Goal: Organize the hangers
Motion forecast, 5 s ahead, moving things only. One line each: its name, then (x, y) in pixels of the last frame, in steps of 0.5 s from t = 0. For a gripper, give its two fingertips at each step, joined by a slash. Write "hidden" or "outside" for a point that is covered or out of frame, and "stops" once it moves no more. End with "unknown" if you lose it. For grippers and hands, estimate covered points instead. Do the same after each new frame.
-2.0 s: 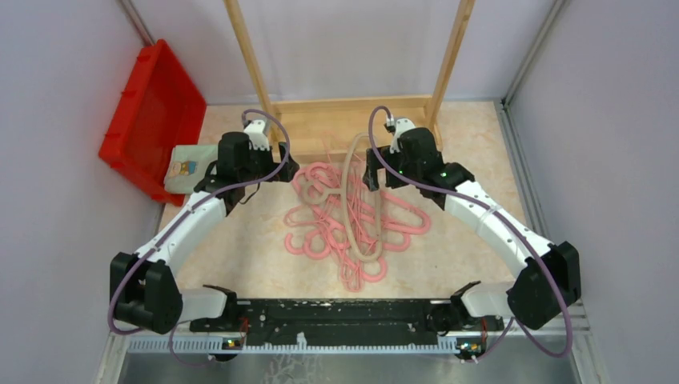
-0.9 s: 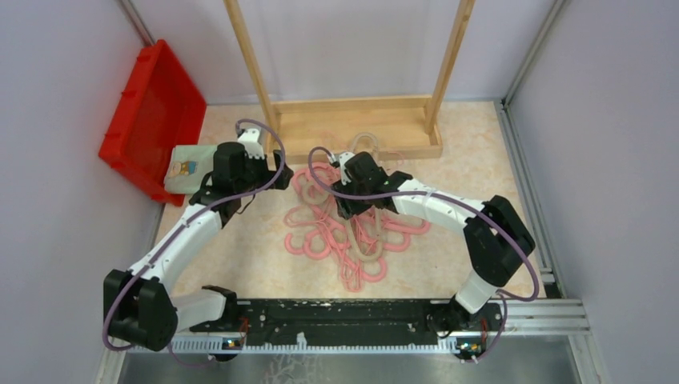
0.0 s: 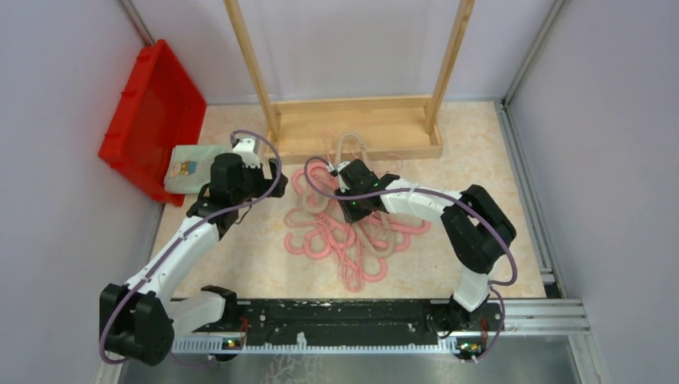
beige plastic hanger: (355, 194) (359, 183) (359, 115) (356, 73) (357, 44) (345, 42) (346, 45) (333, 46) stops
robot's left gripper: (259, 177)/(287, 179) (256, 176)/(285, 178) (253, 174)/(282, 175) (248, 173)/(278, 173) (247, 175)/(277, 175) (245, 175)/(276, 175) (243, 175)/(273, 174) (241, 176)/(272, 175) (241, 177)/(272, 176) (248, 182)/(278, 180) (252, 180)/(281, 179)
robot's right gripper: (347, 219)/(352, 216) (351, 198)/(355, 195) (354, 129)/(358, 128) (349, 50)/(352, 51) (346, 20)/(347, 23) (346, 27)/(347, 31) (348, 29)/(348, 33) (328, 39)/(329, 43) (333, 54)/(342, 71) (366, 53)/(380, 70) (390, 79)/(418, 89)

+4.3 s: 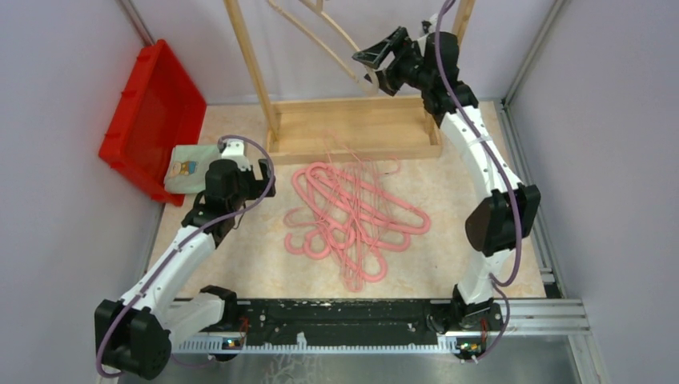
thin pink wire hanger: (359, 199) (359, 199) (359, 199) (359, 199) (359, 199) (359, 199) (359, 196) (366, 170) (388, 106) (406, 46) (413, 37)
robot's left gripper: (244, 179)/(274, 177) (251, 182)/(280, 181) (256, 180)/(284, 178) (266, 182)/(293, 180) (270, 190)/(296, 188) (271, 190)/(297, 187) (271, 190)/(297, 187) (270, 187)/(296, 184) (267, 182)/(293, 180) (264, 183)/(291, 181) (262, 185)/(289, 183)
robot's right gripper: (354, 57)/(365, 75) (384, 63)/(408, 75) (396, 124)/(427, 129) (395, 210)/(421, 209) (381, 209)/(397, 210) (367, 200)/(377, 201) (368, 206)/(369, 206) (380, 178)/(381, 178) (425, 119)/(426, 119) (427, 55)/(428, 55) (432, 30)/(433, 29)

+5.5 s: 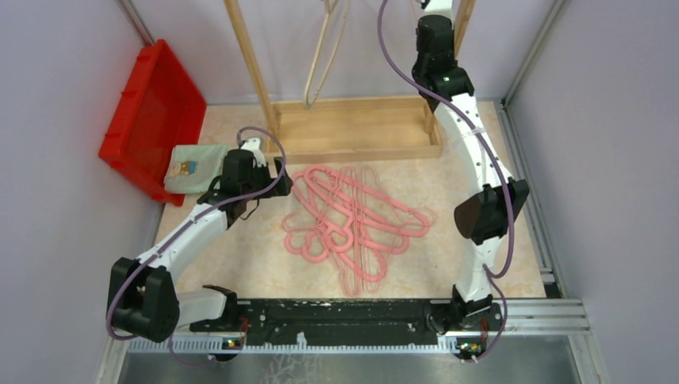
thin pink wire hanger: (426, 42) (442, 47) (436, 49) (433, 49) (438, 50) (446, 52) (448, 52) (449, 50) (450, 48) (454, 48) (457, 47)
thin pink wire hanger: (373, 227) (373, 227) (373, 227) (373, 227) (373, 227) (373, 227) (385, 211) (404, 182) (409, 138) (412, 98) (415, 58)
robot's left gripper: (265, 184)/(292, 182) (266, 183)/(293, 182) (267, 183)/(294, 182) (269, 193)/(296, 191) (269, 196)/(295, 194) (268, 199)/(294, 197) (269, 200)/(295, 198) (269, 195)/(296, 193) (270, 189)/(296, 187) stops
robot's right gripper: (443, 47)/(444, 47) (438, 75)/(474, 75) (421, 128)/(448, 126) (392, 230)/(408, 228) (386, 247)/(397, 247) (384, 240)/(395, 242) (393, 242)/(394, 242) (416, 208)/(416, 208) (423, 139)/(424, 139) (429, 62)/(430, 62) (431, 30)/(432, 30)

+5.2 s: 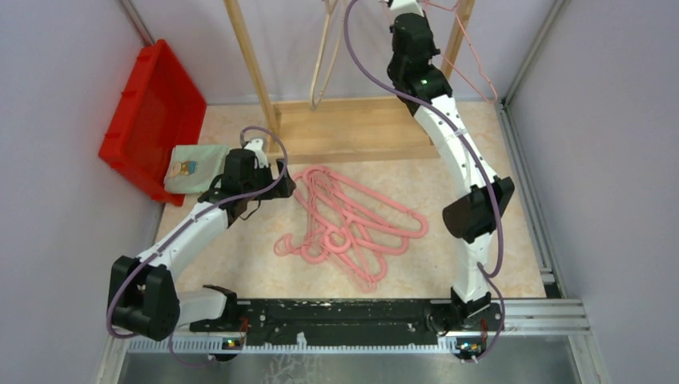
thin pink wire hanger: (458, 47) (458, 47) (456, 49) (448, 51) stops
thin pink wire hanger: (416, 45) (425, 48) (443, 51) (432, 51) stops
thin pink wire hanger: (334, 233) (334, 233) (334, 233) (334, 233) (334, 233) (334, 233) (334, 233) (338, 231) (359, 218) (363, 227) (363, 228)
thin pink wire hanger: (331, 233) (331, 233) (331, 233) (331, 233) (331, 233) (331, 233) (331, 233) (334, 231) (352, 218) (356, 225) (356, 225)
thick pink plastic hanger: (363, 211) (363, 211) (363, 211) (363, 211) (363, 211) (363, 211) (363, 211) (363, 211) (375, 198) stops
robot's left gripper: (268, 187)/(295, 185) (270, 185)/(297, 184) (270, 184)/(297, 183) (271, 187)/(297, 186) (268, 206)/(294, 203) (262, 208)/(289, 203) (260, 212)/(287, 207) (257, 212)/(284, 207) (255, 203)/(283, 198) stops
robot's right gripper: (428, 33)/(428, 33) (415, 53)/(435, 48) (437, 73)/(475, 68) (368, 201)/(383, 188) (340, 258)/(348, 246) (334, 275)/(342, 264) (342, 268)/(350, 260) (346, 262)/(347, 262) (358, 238)/(361, 236) (353, 249)/(358, 244) (352, 248)/(356, 245)

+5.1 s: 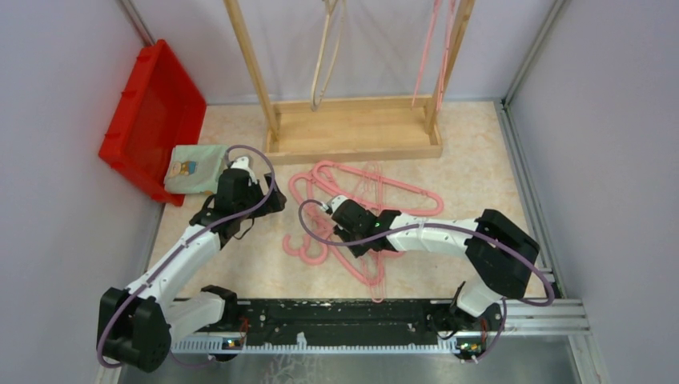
thin pink wire hanger: (447, 53) (447, 53) (446, 53) (445, 53) (443, 53) (441, 53) (439, 53) (438, 52) (436, 50) (433, 49) (441, 51)
thin pink wire hanger: (363, 228) (363, 219) (363, 207) (365, 184) (363, 140) (367, 89) (375, 56) (389, 50) (401, 49) (399, 51) (415, 51)
robot's left gripper: (258, 204)/(285, 198) (258, 205)/(285, 199) (259, 200)/(286, 195) (261, 194)/(288, 189) (262, 190)/(289, 185) (262, 187)/(289, 183) (263, 188)/(290, 184) (264, 188)/(291, 185) stops
robot's right gripper: (352, 248)/(356, 245) (358, 249)/(359, 249) (359, 222)/(360, 222) (370, 173)/(370, 172) (348, 150)/(348, 149) (363, 94)/(363, 94) (367, 45)/(367, 45) (390, 37)/(390, 37) (401, 41)/(403, 42) (415, 55)/(428, 59) (346, 195)/(356, 188)

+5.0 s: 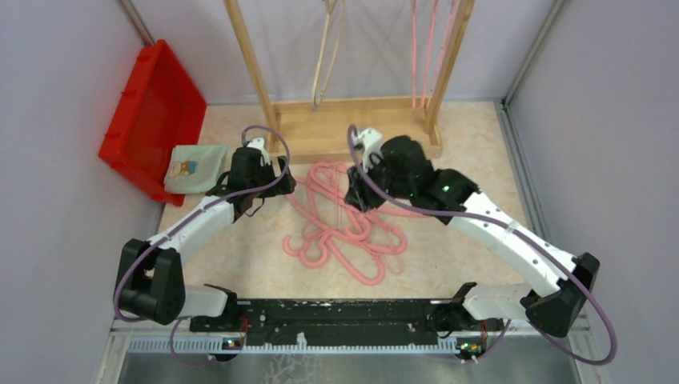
thin pink wire hanger: (441, 51) (448, 53) (455, 53) stops
thin pink wire hanger: (354, 221) (354, 221) (354, 221) (352, 221) (350, 220) (347, 213) (356, 215) (368, 228) stops
thick pink plastic hanger: (373, 198) (373, 198) (376, 199) (383, 202) (389, 204) (389, 204) (390, 204) (390, 205) (390, 205) (391, 204) (396, 203)
robot's right gripper: (346, 197)/(356, 190) (373, 251)/(380, 246) (373, 253)/(379, 248) (373, 249)/(374, 249) (357, 244)/(358, 244) (360, 244)/(360, 244) (366, 198)/(366, 198) (368, 215)/(371, 213) (348, 238)/(355, 233) (349, 244)/(356, 239) (353, 244)/(356, 242)

